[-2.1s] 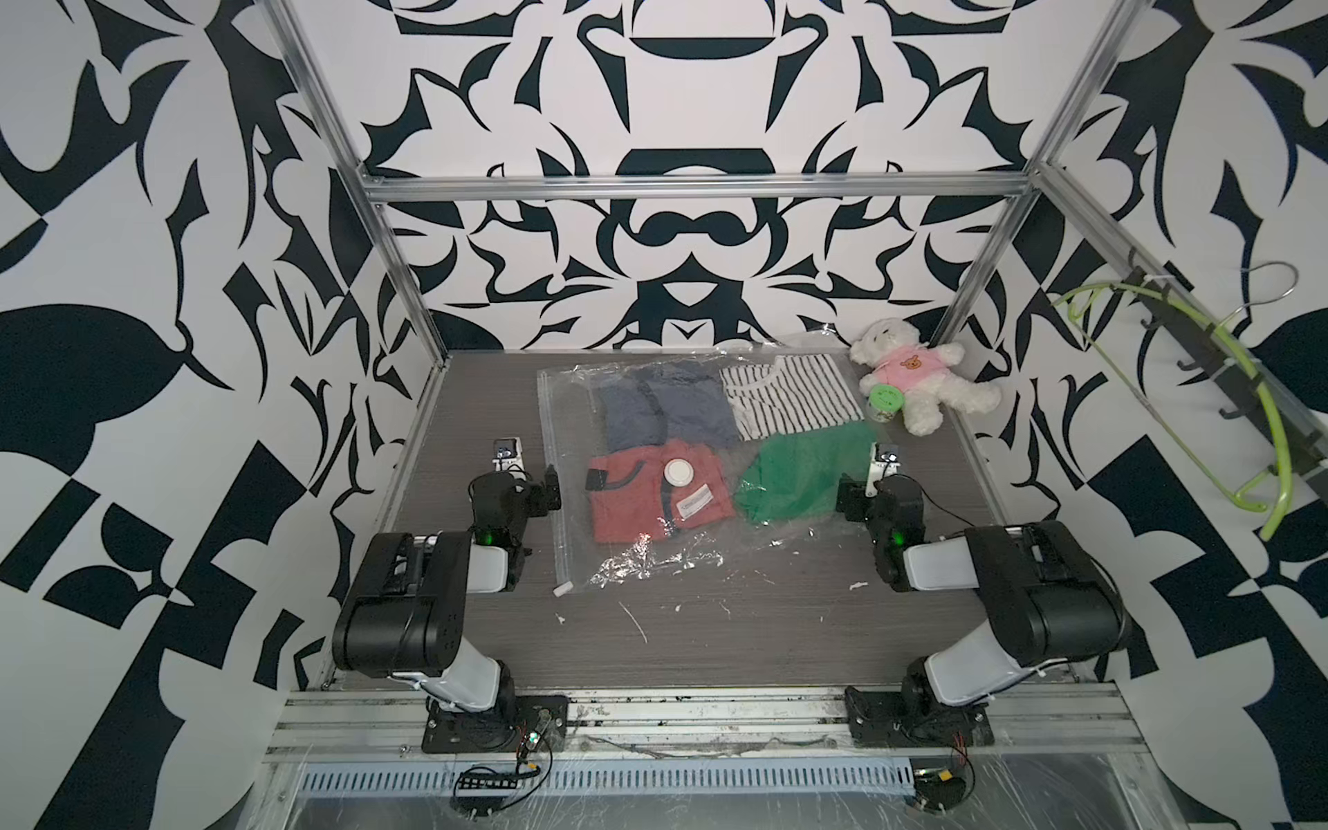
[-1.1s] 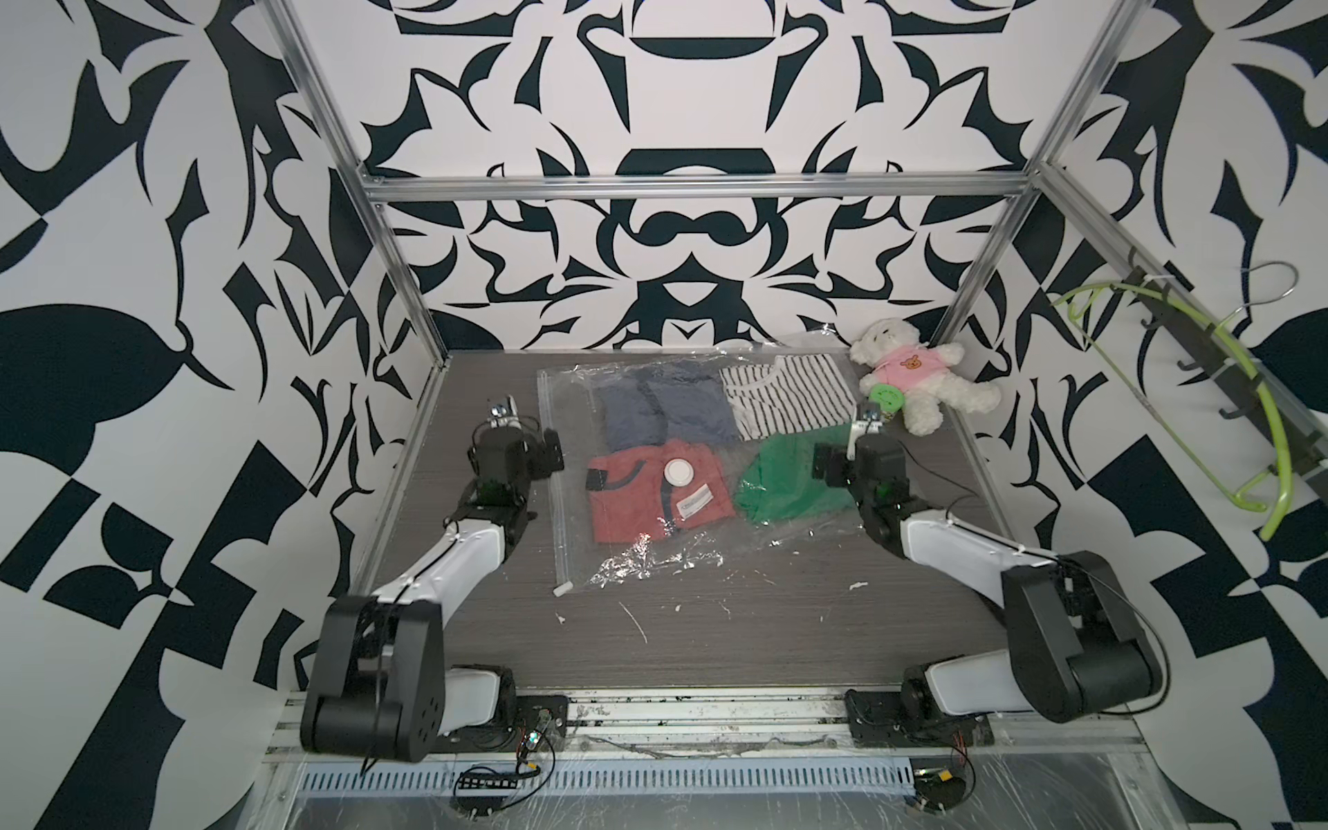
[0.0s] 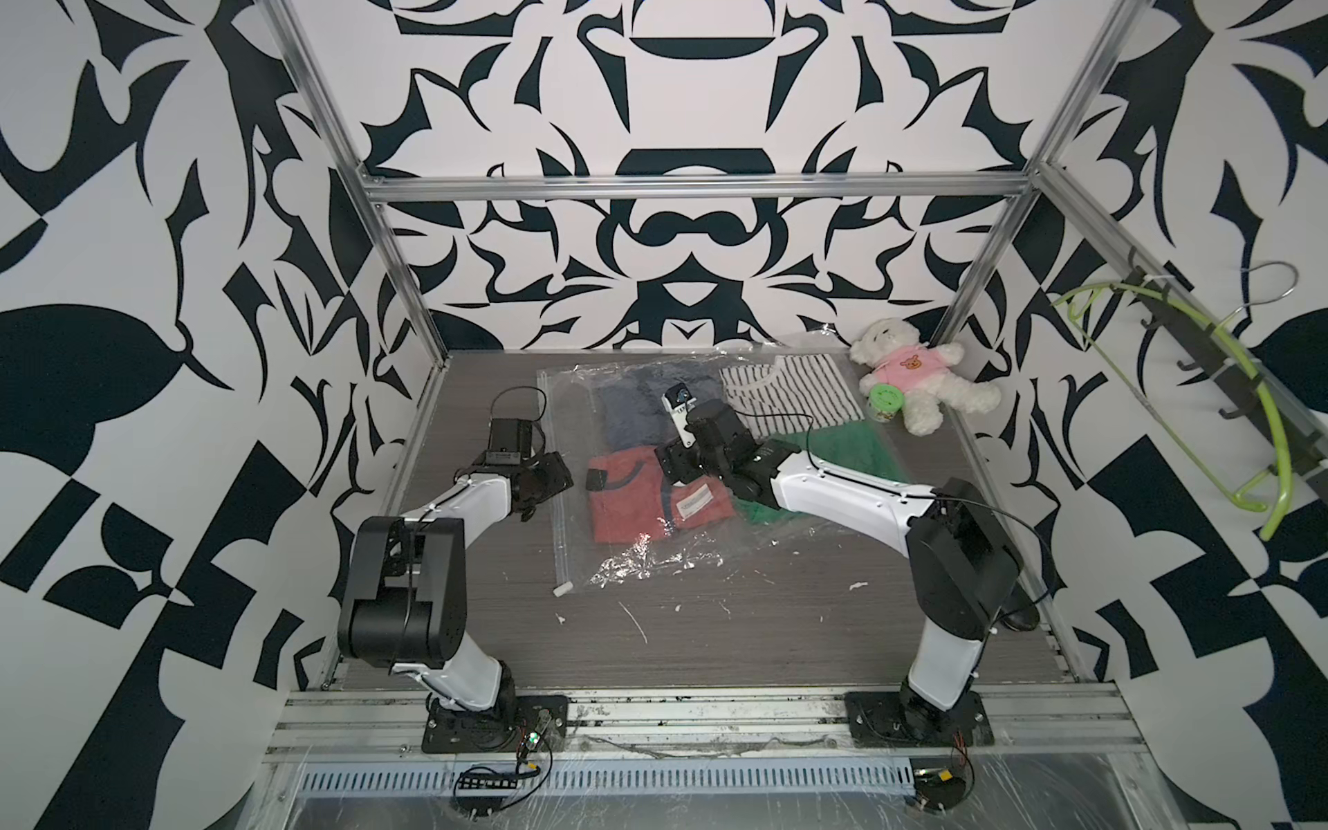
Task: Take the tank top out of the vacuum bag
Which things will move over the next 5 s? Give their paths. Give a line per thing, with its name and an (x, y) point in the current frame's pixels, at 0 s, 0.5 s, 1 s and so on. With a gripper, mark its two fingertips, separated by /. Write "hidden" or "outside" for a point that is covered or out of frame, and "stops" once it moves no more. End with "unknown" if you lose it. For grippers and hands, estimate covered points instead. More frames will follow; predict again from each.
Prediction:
robot's left gripper: (541, 487)/(567, 473) (565, 479)/(565, 479) (582, 462)/(582, 462) (592, 454)/(592, 454) (598, 454)/(598, 454) (598, 455)/(598, 455) (589, 452)/(591, 451) (534, 454)/(556, 439) (548, 478)/(563, 465) (579, 490)/(596, 478) (592, 496)/(610, 484)
robot's right gripper: (656, 452)/(694, 431) (664, 446)/(704, 426) (620, 469)/(652, 461) (592, 494)/(625, 490) (590, 502)/(623, 498) (602, 495)/(610, 494) (604, 493)/(604, 493) (603, 485)/(603, 485) (606, 484)/(606, 484) stops

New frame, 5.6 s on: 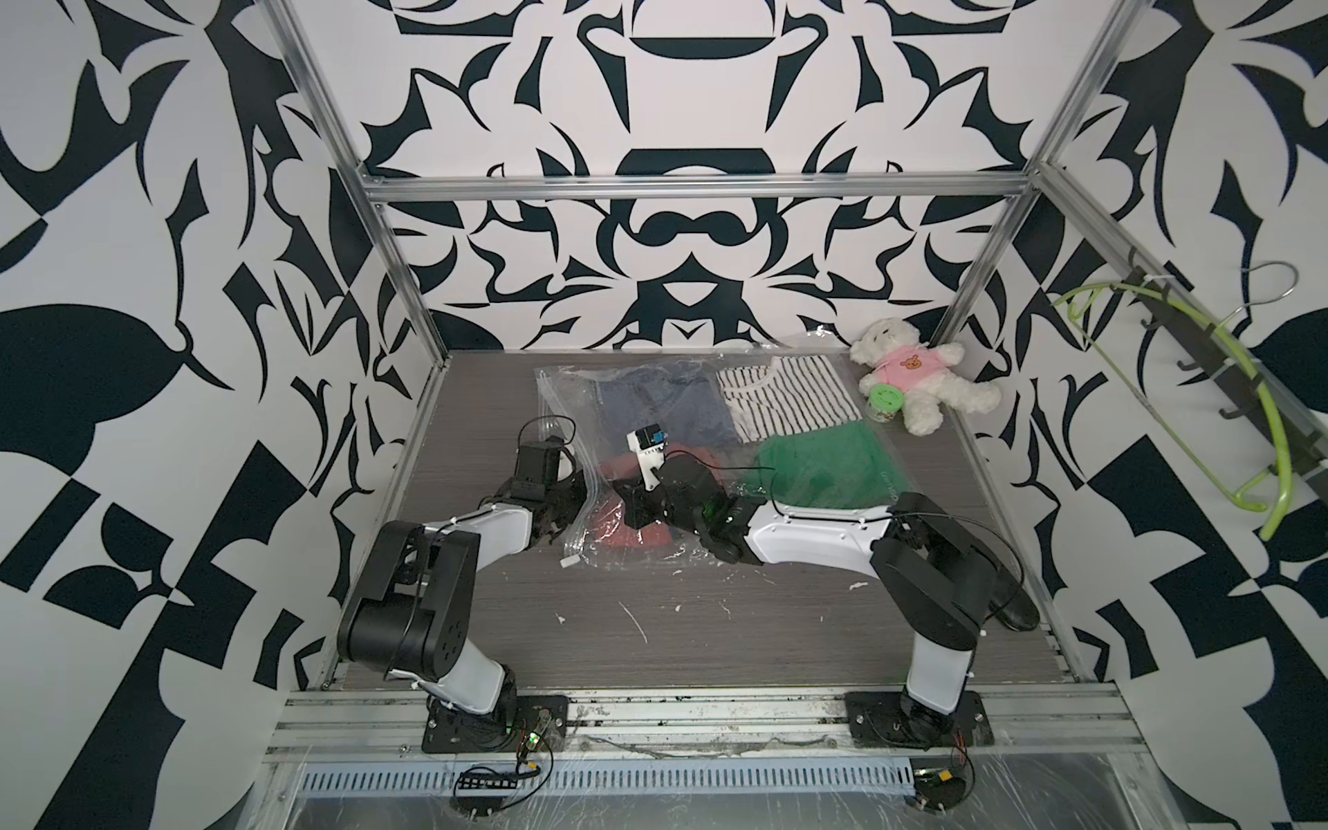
red tank top: (660, 494) (660, 494) (660, 494) (660, 494) (665, 494) (668, 495) (661, 497) (640, 503) (594, 504) (546, 501) (514, 504)
robot's left gripper: (602, 494)/(613, 487) (609, 490)/(611, 489) (608, 487)/(611, 485) (588, 500)/(610, 488) (605, 499)/(623, 490) (614, 495)/(615, 494) (609, 492)/(611, 491) (592, 494)/(594, 493) (538, 512)/(539, 511) (485, 522)/(487, 521) (438, 530)/(440, 529)
robot's right gripper: (614, 485)/(614, 485) (614, 485)/(614, 485) (616, 483)/(616, 483) (618, 485)/(618, 485) (621, 485)/(621, 485) (629, 485)/(629, 485) (644, 488)/(644, 488) (634, 504)/(634, 504) (638, 504)/(638, 504) (645, 500)/(645, 500) (649, 497)/(649, 497)

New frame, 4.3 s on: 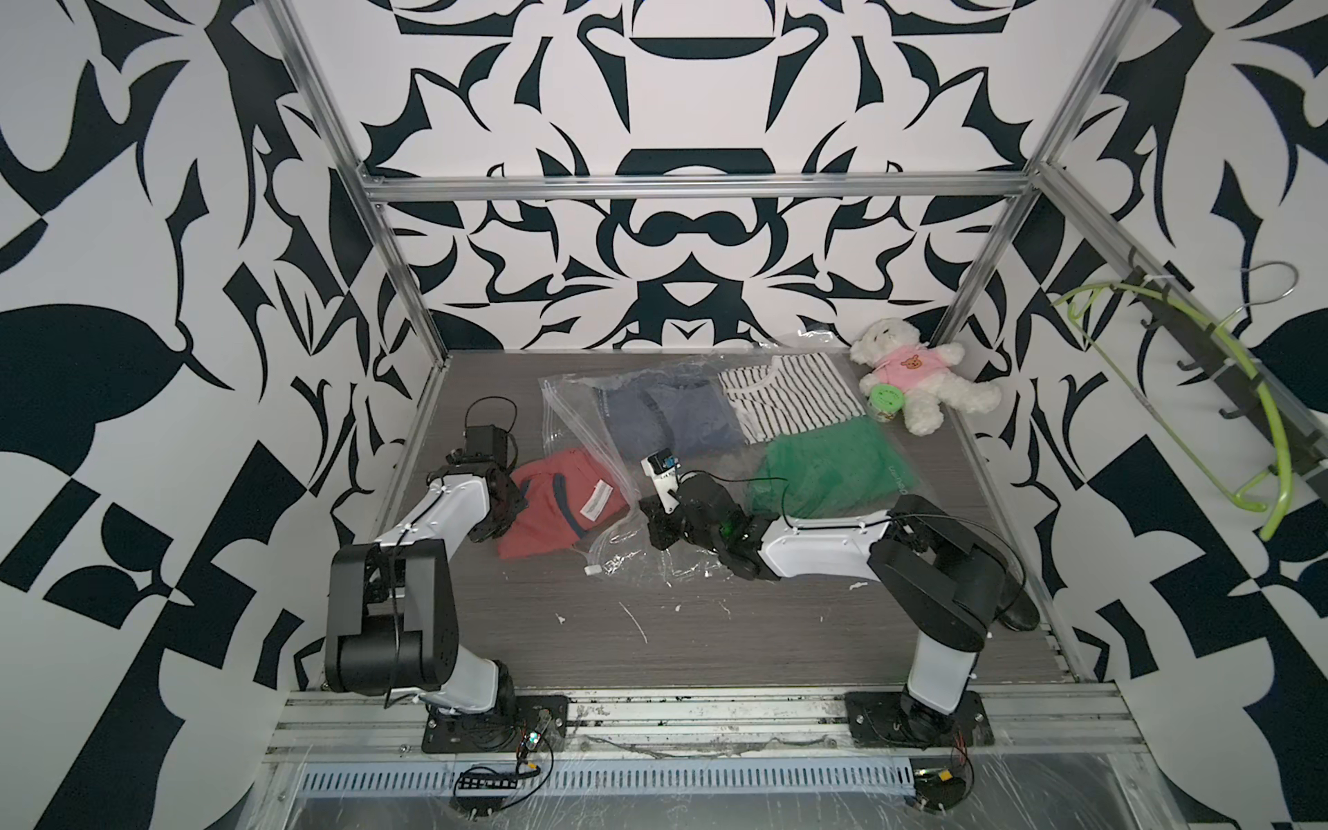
red tank top: (560, 502) (525, 500) (498, 510) (498, 513) (494, 506) (475, 479) (485, 454) (491, 436) (485, 436) (491, 425) (498, 413)
robot's left gripper: (497, 518)/(499, 517) (460, 524)/(462, 523) (425, 543)/(438, 531) (437, 522)/(454, 503) (472, 540)/(485, 524) (452, 515)/(467, 501) (457, 485)/(474, 474) (458, 463)/(478, 456) (421, 484)/(443, 467) (418, 455)/(441, 443) (430, 423)/(454, 415)

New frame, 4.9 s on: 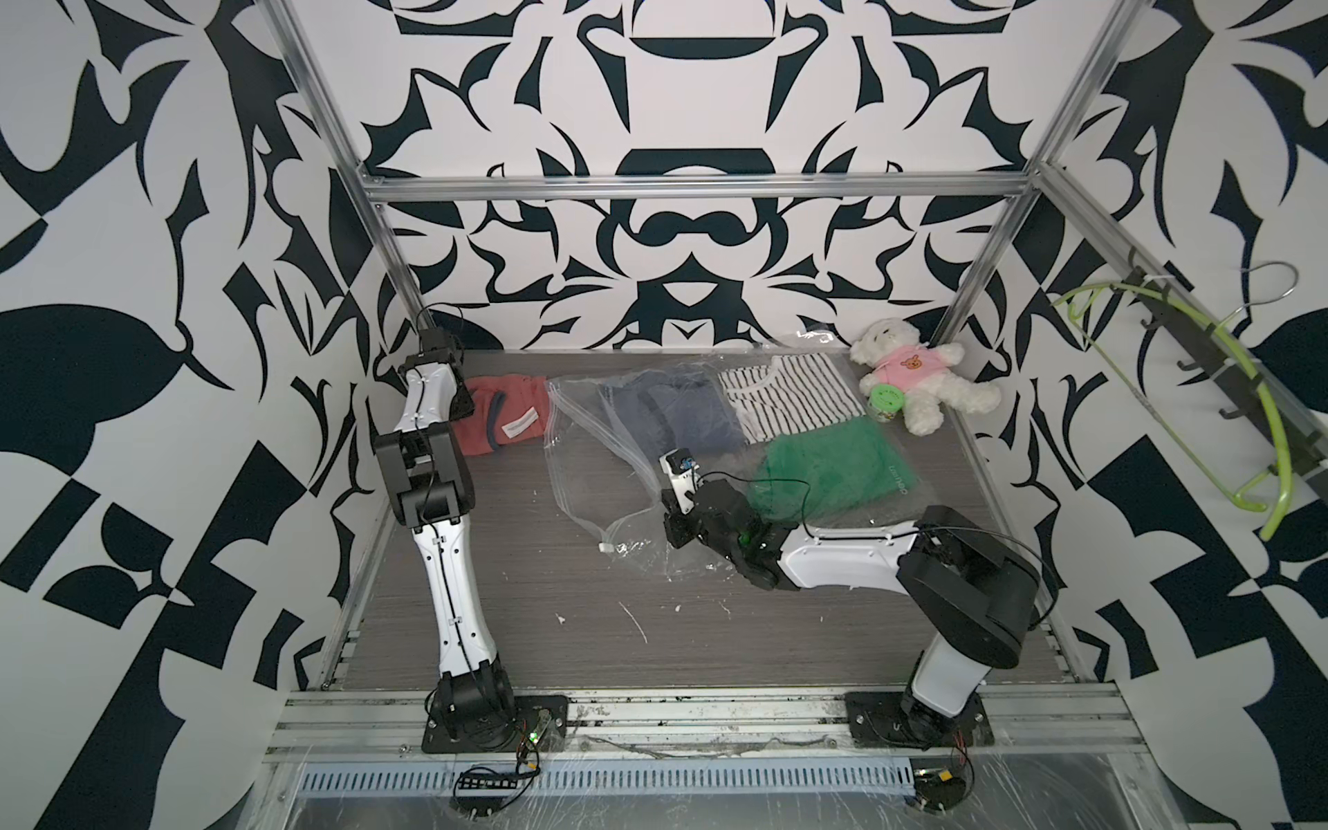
red tank top: (498, 413) (498, 413) (498, 413) (499, 406) (500, 392) stops
robot's left gripper: (429, 425)/(453, 417) (436, 391)/(469, 381) (469, 425)/(501, 416) (470, 417)/(502, 410) (477, 399)/(508, 391) (482, 388)/(515, 380) (477, 380)/(515, 373) (466, 358)/(508, 346) (496, 395)/(539, 375) (543, 452)/(581, 435) (576, 456)/(605, 443)

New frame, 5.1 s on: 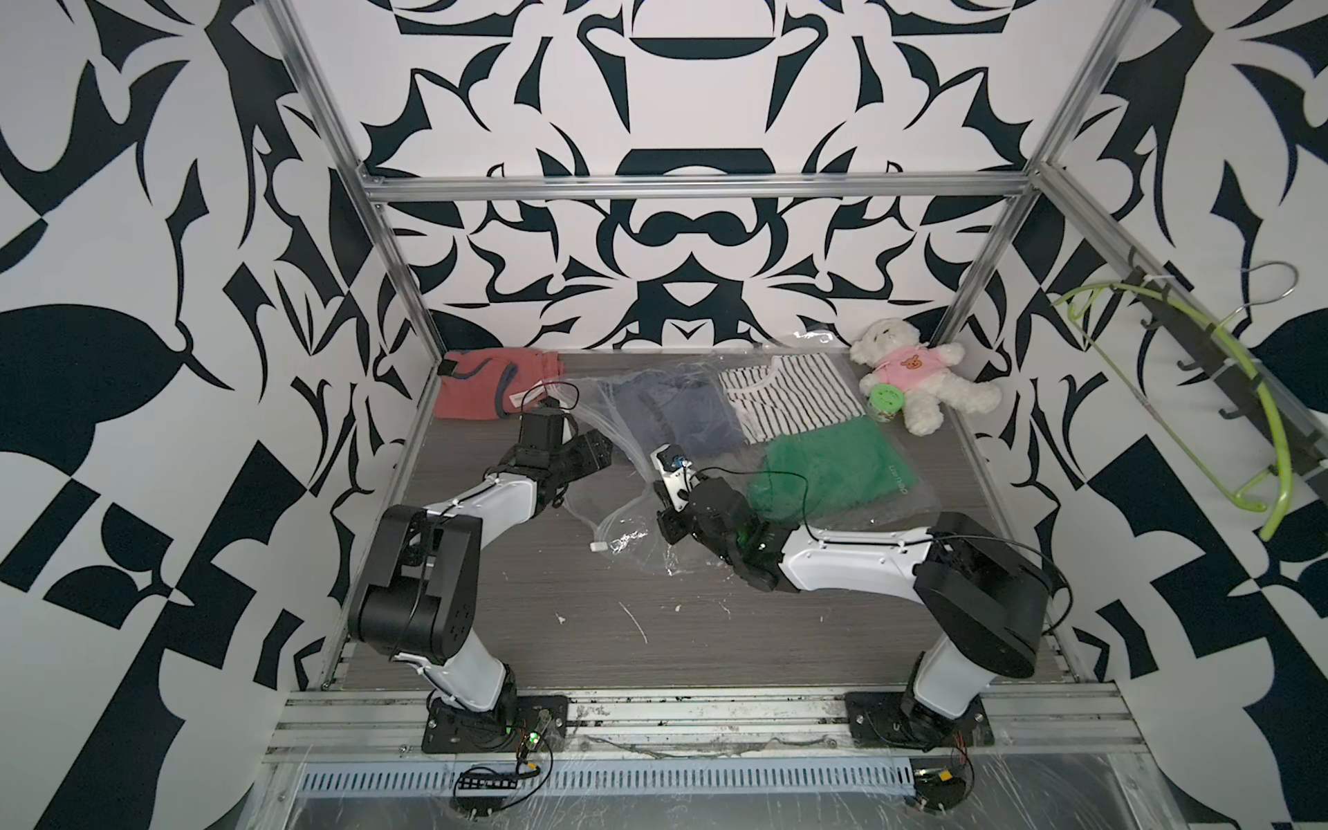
blue tank top: (672, 415) (672, 415) (674, 415) (680, 413) (682, 413) (682, 416) (673, 421) (663, 432) (657, 439) stops
robot's left gripper: (578, 456)/(608, 443) (583, 450)/(614, 437) (596, 437)/(625, 425) (617, 431)/(632, 424) (627, 430)/(629, 429) (626, 429)/(627, 428) (619, 427)/(620, 426) (607, 444)/(608, 444) (592, 459)/(593, 458) (574, 472)/(595, 460) (571, 469)/(598, 455)

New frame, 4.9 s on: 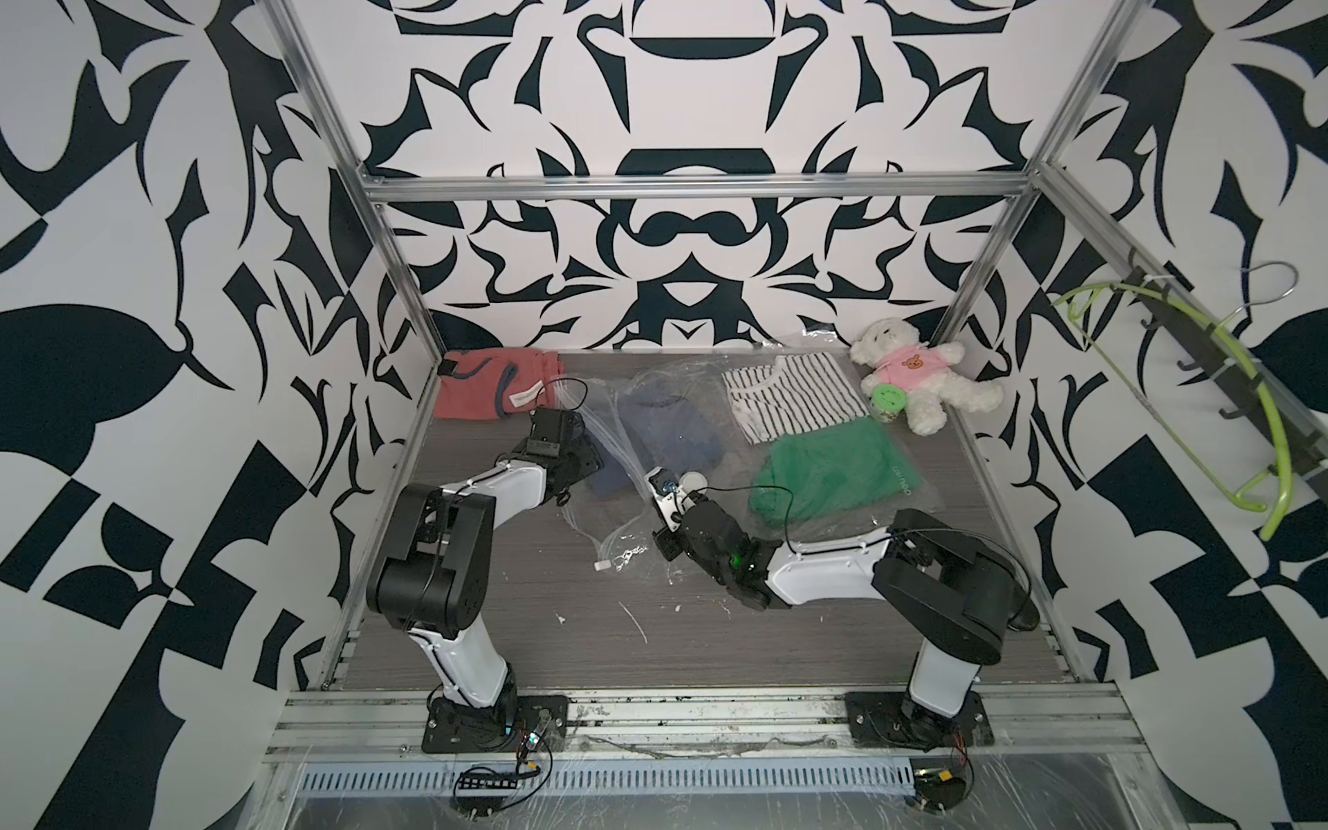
blue tank top: (650, 444) (650, 442) (656, 432) (656, 432) (636, 447) (607, 461) (595, 468) (581, 475) (567, 483) stops
robot's left gripper: (568, 468)/(595, 453) (579, 468)/(604, 453) (599, 456)/(610, 450) (605, 456)/(605, 455) (585, 460)/(586, 459) (557, 478)/(558, 477) (541, 492)/(542, 491) (526, 494)/(527, 493) (506, 520)/(507, 519) (472, 516)/(489, 501) (520, 496)/(538, 481)

